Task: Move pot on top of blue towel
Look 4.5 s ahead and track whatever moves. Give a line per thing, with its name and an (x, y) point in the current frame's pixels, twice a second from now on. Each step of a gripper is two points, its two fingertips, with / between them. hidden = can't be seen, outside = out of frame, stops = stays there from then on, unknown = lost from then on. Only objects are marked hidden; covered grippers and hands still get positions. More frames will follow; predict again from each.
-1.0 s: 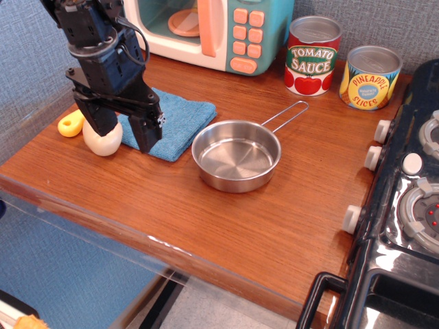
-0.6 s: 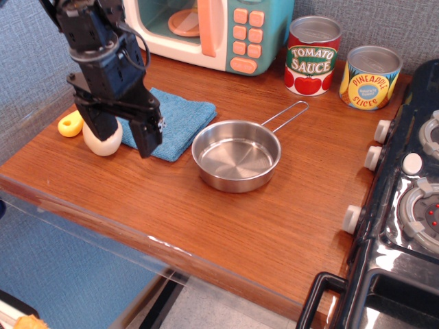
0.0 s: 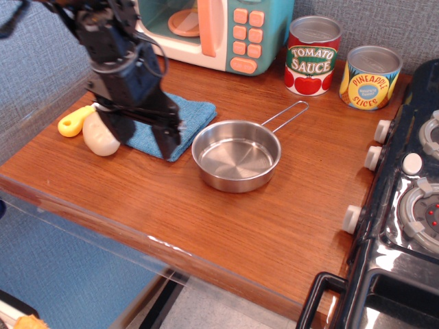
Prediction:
small steel pot with wire handle: (238, 154) (238, 154) (245, 157) (261, 164) (218, 126) (179, 109) (164, 111) stops
black robot gripper: (125, 143)/(168, 159) (173, 151)/(220, 160) (192, 164)/(227, 172) (213, 165)/(226, 172) (174, 132)/(180, 135) (139, 115)/(145, 118) (126, 115)/(133, 118) (126, 108)/(139, 113) (124, 88)/(163, 97) (156, 87)/(194, 98)

